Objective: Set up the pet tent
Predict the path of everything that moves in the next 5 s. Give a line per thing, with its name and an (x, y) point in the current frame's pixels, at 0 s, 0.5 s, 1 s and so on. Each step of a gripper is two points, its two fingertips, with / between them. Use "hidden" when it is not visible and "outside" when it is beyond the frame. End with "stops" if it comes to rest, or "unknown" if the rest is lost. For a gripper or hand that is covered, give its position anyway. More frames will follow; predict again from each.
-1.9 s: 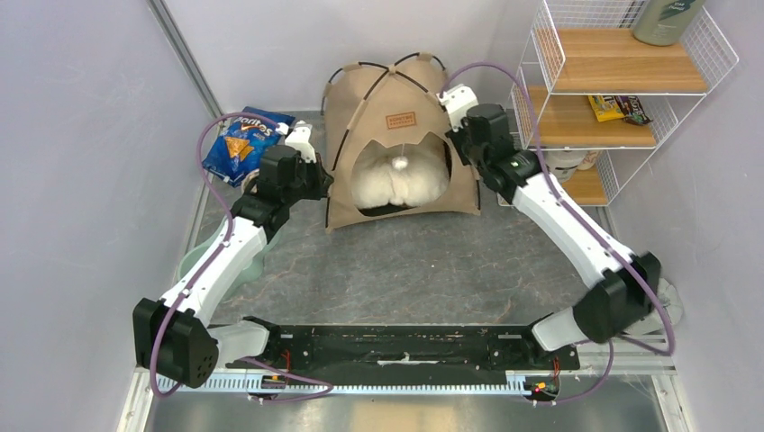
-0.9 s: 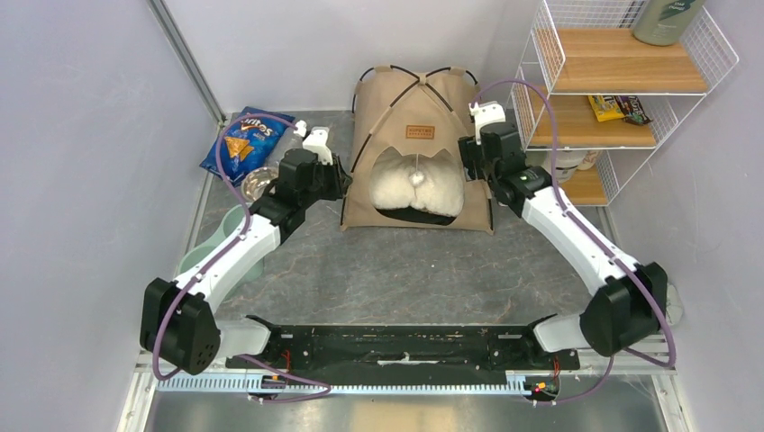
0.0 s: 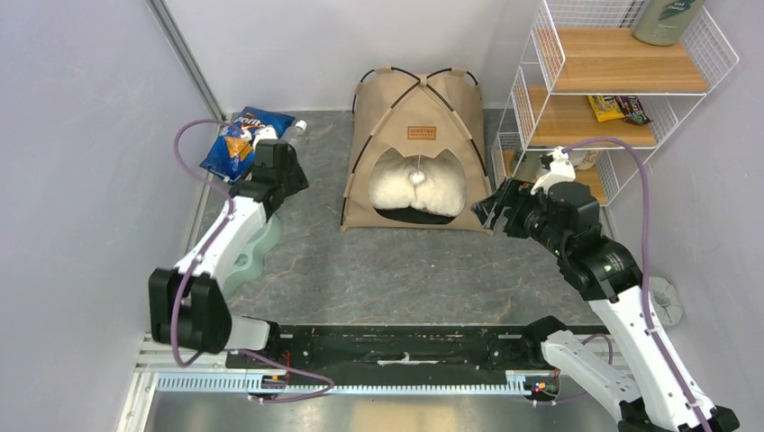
steel bowl: hidden (266, 185) (263, 185) (253, 185) (233, 190) (241, 211) (248, 229) (245, 228) (242, 230) (240, 232) hidden
clear plastic bottle: (289, 144) hidden hidden hidden (292, 144) (292, 144) (292, 144) hidden hidden (295, 148) (298, 164)
robot's left gripper: (282, 186)/(301, 179) (287, 168)/(304, 166) (282, 187)/(285, 187) (275, 180)/(275, 180) (256, 185)/(256, 185) (262, 214)/(262, 214) (257, 214)/(271, 212) (281, 160)/(299, 160) (283, 132)/(301, 135) (284, 146)/(306, 152) (287, 153)/(306, 155)
robot's right gripper: (473, 206)/(502, 212) (458, 219)/(484, 226) (457, 217)/(484, 223) (457, 217)/(483, 223) (459, 225)/(486, 232) (464, 228)/(490, 235) (466, 231)/(492, 238) (463, 225)/(491, 231) (453, 224)/(480, 230) (450, 222)/(477, 229) (448, 223)/(474, 229)

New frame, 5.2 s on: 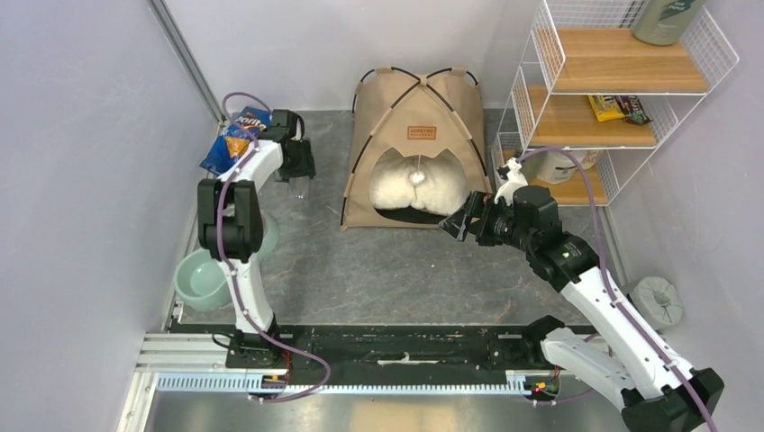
steel bowl: hidden (246, 228) hidden hidden hidden (246, 228) (246, 228) (246, 228) (248, 228) (276, 211) (292, 199)
mint green pet feeder: (224, 260) (224, 260) (224, 260) (224, 260) (224, 260) (224, 260) (224, 260) (224, 260) (228, 258) (255, 240) (273, 227)
clear plastic bottle: (300, 174) (301, 177) (297, 185) (294, 194) (305, 194) (332, 194) (372, 201) (382, 223) (389, 223) (390, 225) (388, 241)
robot's left gripper: (291, 180)/(311, 176) (300, 189)/(314, 176) (293, 190)/(297, 175) (296, 201)/(294, 184) (296, 200)/(296, 184) (286, 194)/(302, 181) (254, 202)/(281, 186) (248, 220)/(273, 203) (260, 221)/(277, 201) (292, 204)/(303, 181) (289, 175)/(303, 152)
robot's right gripper: (440, 226)/(465, 228) (385, 259)/(412, 247) (315, 247)/(345, 222) (296, 234)/(326, 204) (298, 230)/(323, 207) (324, 218)/(352, 198) (367, 227)/(395, 212) (382, 249)/(407, 233) (390, 251)/(414, 235) (389, 253)/(414, 237) (388, 268)/(412, 251)

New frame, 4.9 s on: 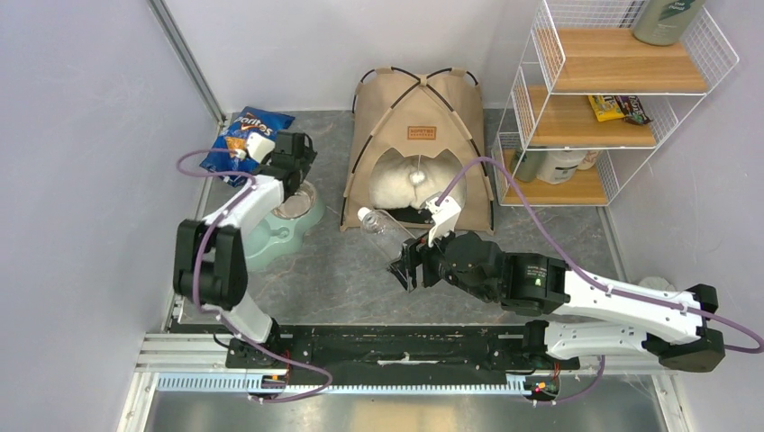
clear plastic bottle: (389, 237) (375, 268) (391, 252) (394, 271) (380, 294) (369, 297) (364, 293) (370, 262) (370, 232) (364, 215) (358, 207)
robot's left gripper: (294, 178)/(306, 155) (304, 189)/(325, 182) (313, 224)/(333, 233) (333, 233)/(336, 276) (350, 263)/(338, 302) (352, 277)/(340, 310) (347, 290)/(343, 302) (349, 278)/(346, 291) (346, 244)/(348, 257) (342, 237)/(345, 249) (341, 234)/(345, 246)
robot's right gripper: (388, 264)/(412, 248) (387, 295)/(407, 275) (405, 278)/(424, 259) (412, 293)/(429, 275) (405, 319)/(416, 298) (397, 317)/(407, 294) (390, 312)/(402, 290) (385, 287)/(405, 258) (365, 222)/(395, 197) (357, 206)/(387, 187) (361, 195)/(380, 186)

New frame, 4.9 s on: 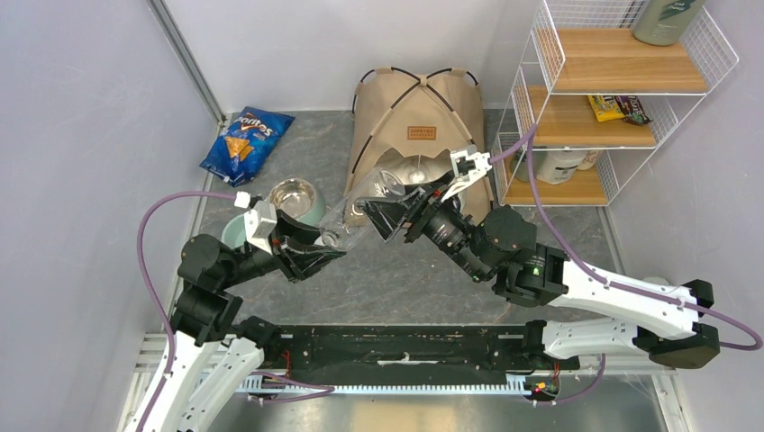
clear plastic bottle: (362, 209) (344, 199) (295, 205) (274, 213) stops
robot's left gripper: (341, 234)/(345, 246) (322, 222)/(339, 243) (217, 234)/(250, 227) (195, 240)/(229, 229) stops
robot's right gripper: (359, 197)/(382, 186) (343, 190)/(368, 178) (280, 196)/(306, 177) (263, 203)/(283, 185) (263, 204)/(283, 187) (261, 203)/(281, 186) (260, 207)/(280, 189) (263, 205)/(285, 190) (266, 211)/(287, 195) (261, 214)/(283, 195) (277, 240)/(302, 216)

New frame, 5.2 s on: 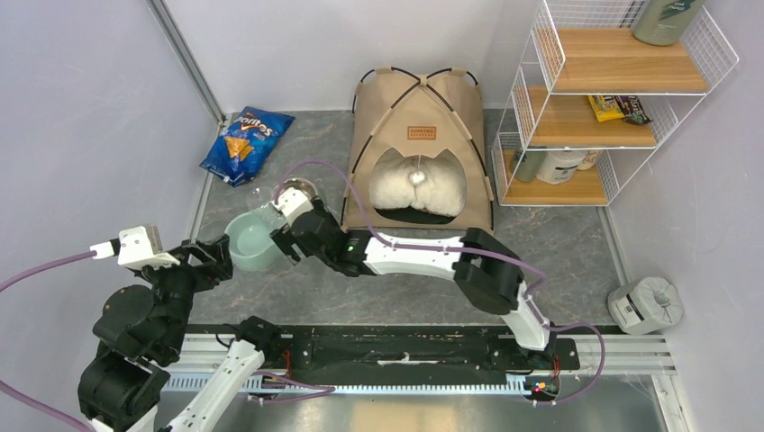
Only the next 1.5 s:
robot's left gripper: (191, 242)/(225, 233) (199, 260)/(232, 256) (201, 297)/(232, 294) (204, 304)/(235, 302)
robot's right gripper: (288, 242)/(314, 219) (357, 255)/(390, 239) (454, 277)/(491, 270) (475, 261)/(509, 249)

